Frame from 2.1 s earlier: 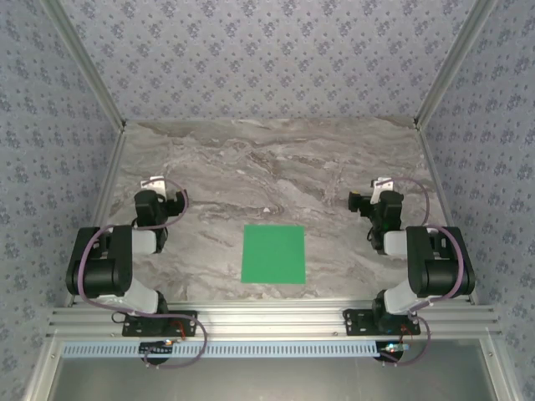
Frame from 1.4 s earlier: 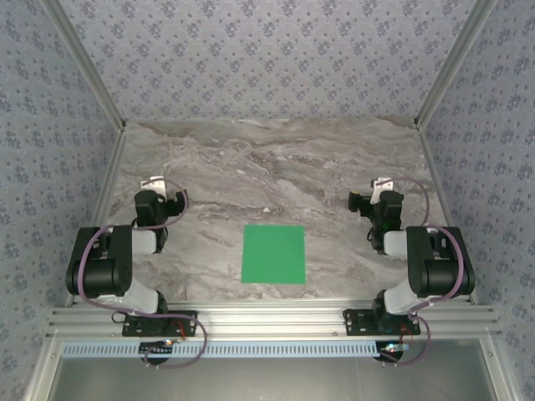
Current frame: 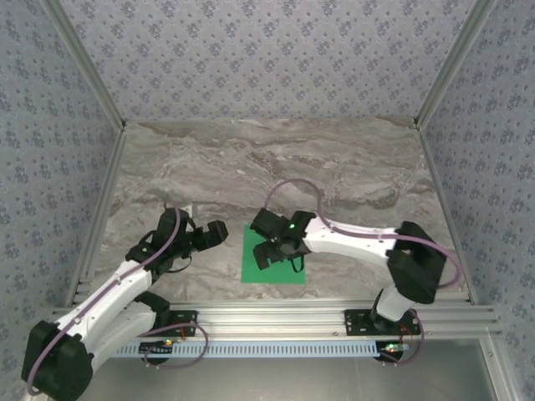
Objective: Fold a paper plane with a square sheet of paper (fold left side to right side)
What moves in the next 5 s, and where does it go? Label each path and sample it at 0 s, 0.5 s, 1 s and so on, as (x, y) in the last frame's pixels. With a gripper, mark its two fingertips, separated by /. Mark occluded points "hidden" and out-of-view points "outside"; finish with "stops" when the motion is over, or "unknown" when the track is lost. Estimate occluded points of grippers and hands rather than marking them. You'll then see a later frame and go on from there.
green paper sheet: (273, 254) (273, 252) (276, 235) (278, 226) (278, 226) (276, 225) (274, 223) (269, 224) (279, 199) (278, 188) (276, 195)
robot's left gripper: (201, 238)/(224, 229) (193, 240)/(216, 231) (191, 243)/(215, 233) (222, 238)/(237, 230) (253, 241)/(266, 234) (255, 244)/(266, 238) (255, 243)/(265, 238) (242, 224)/(254, 217) (234, 200)/(244, 192) (255, 186)/(259, 188) (262, 191)/(262, 191)
robot's right gripper: (265, 259)/(294, 249) (259, 252)/(287, 244) (262, 226)/(289, 222) (268, 207)/(295, 203) (278, 205)/(305, 202) (276, 212)/(302, 208) (269, 221)/(292, 216) (272, 229)/(279, 229) (274, 202)/(278, 202) (279, 199)/(280, 198) (284, 201)/(290, 199)

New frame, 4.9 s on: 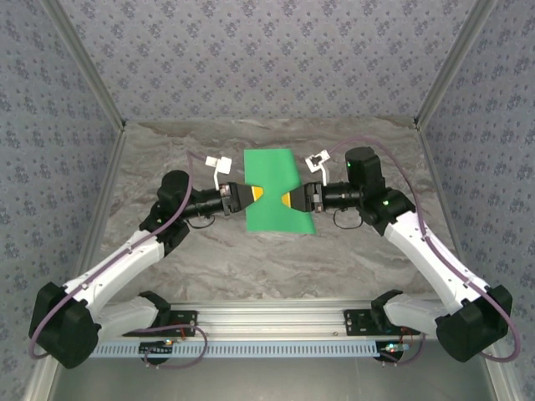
green paper sheet: (276, 192) (280, 216) (271, 221) (278, 221) stops
robot's left gripper: (262, 191)/(263, 191) (260, 214)/(260, 214) (253, 217)/(253, 217) (260, 215)/(269, 212) (271, 216)/(280, 212) (272, 216)/(281, 212) (272, 216)/(280, 213) (260, 215)/(272, 212) (263, 224)/(274, 220) stops
robot's right gripper: (282, 200)/(286, 199) (301, 210)/(318, 211) (292, 229)/(296, 230) (287, 232)/(291, 232) (290, 226)/(295, 227) (286, 208)/(292, 211) (283, 213)/(286, 215) (288, 219)/(289, 220) (288, 220)/(292, 221) (304, 210)/(316, 212) (306, 219)/(317, 221)

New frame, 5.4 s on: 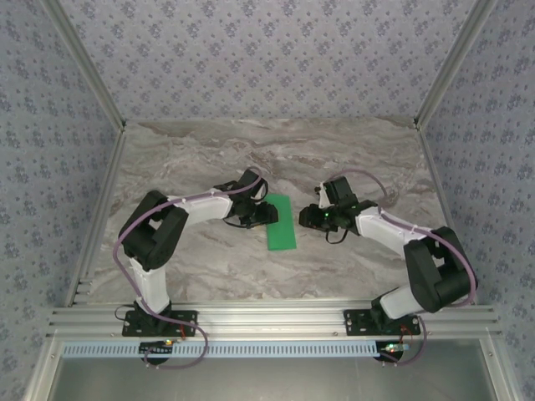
robot's left gripper: (263, 224)/(274, 221) (263, 224)/(274, 221) (262, 224)/(275, 221) (265, 208)/(275, 206) (276, 222)/(282, 220) (268, 226)/(273, 224) (261, 215)/(266, 213) (267, 220)/(273, 218) (268, 221)/(273, 219) (269, 221)/(274, 219) (269, 227)/(277, 225)
robot's right gripper: (299, 221)/(306, 223) (288, 226)/(290, 226) (290, 229)/(291, 229) (288, 228)/(290, 229) (288, 228)/(289, 229) (288, 229)/(289, 229) (287, 228)/(289, 229) (287, 228)/(288, 229) (284, 215)/(286, 215) (277, 210)/(279, 211) (277, 211)/(279, 211)

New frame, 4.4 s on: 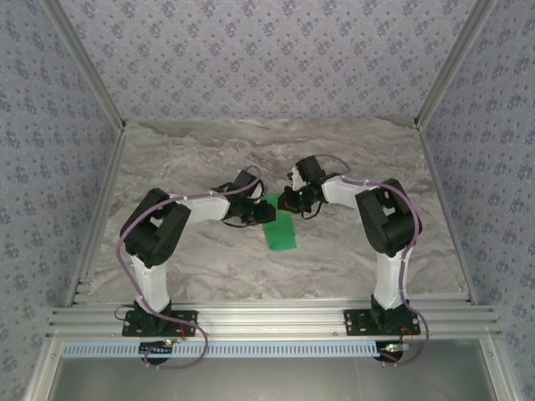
green paper sheet: (278, 222) (279, 223) (280, 223) (282, 225) (284, 226) (285, 226) stops
robot's left gripper: (269, 221)/(274, 219) (269, 227)/(276, 226) (269, 230)/(276, 229) (274, 243)/(280, 243) (274, 253)/(281, 253) (277, 245)/(283, 245) (279, 245)/(285, 244) (283, 244)/(288, 244) (284, 245)/(289, 245) (287, 259)/(292, 259) (275, 240)/(280, 240)

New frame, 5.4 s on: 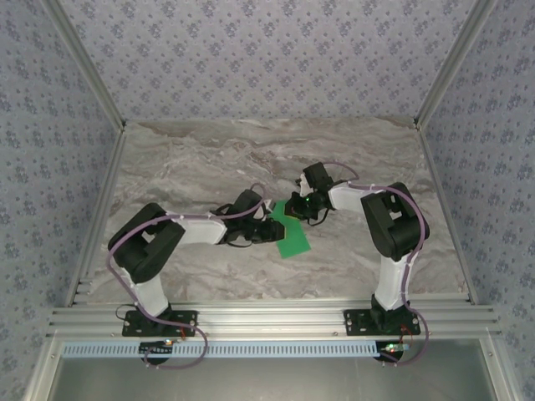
robot's left gripper: (279, 236)/(285, 235) (282, 238)/(287, 238) (282, 238)/(287, 238) (282, 238)/(287, 237) (279, 231)/(285, 231) (273, 222)/(279, 222) (265, 208)/(271, 206) (272, 204)/(278, 204) (271, 206)/(277, 205) (259, 194)/(266, 192) (272, 201)/(279, 200)
robot's right gripper: (285, 215)/(287, 215) (284, 210)/(290, 212) (298, 230)/(302, 231) (299, 247)/(302, 248) (300, 247)/(303, 248) (300, 247)/(303, 248) (300, 247)/(303, 248) (300, 248)/(303, 248) (299, 248)/(302, 248) (290, 250)/(293, 251) (295, 228)/(311, 232)

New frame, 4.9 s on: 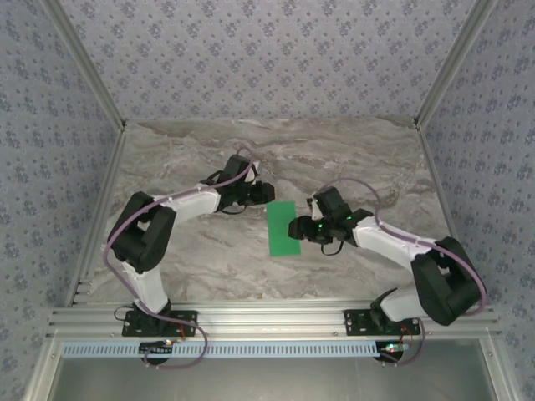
robot's left gripper: (266, 197)/(273, 195) (272, 212)/(279, 210) (271, 209)/(279, 208) (271, 209)/(279, 208) (272, 209)/(279, 208) (270, 208)/(280, 206) (256, 207)/(271, 209) (282, 244)/(299, 255) (286, 239)/(304, 253) (286, 242)/(293, 247) (289, 245)/(289, 245)
robot's right gripper: (290, 233)/(304, 236) (299, 236)/(314, 241) (296, 230)/(307, 237) (290, 236)/(302, 243) (288, 238)/(300, 245) (283, 235)/(295, 241) (279, 219)/(289, 226) stops

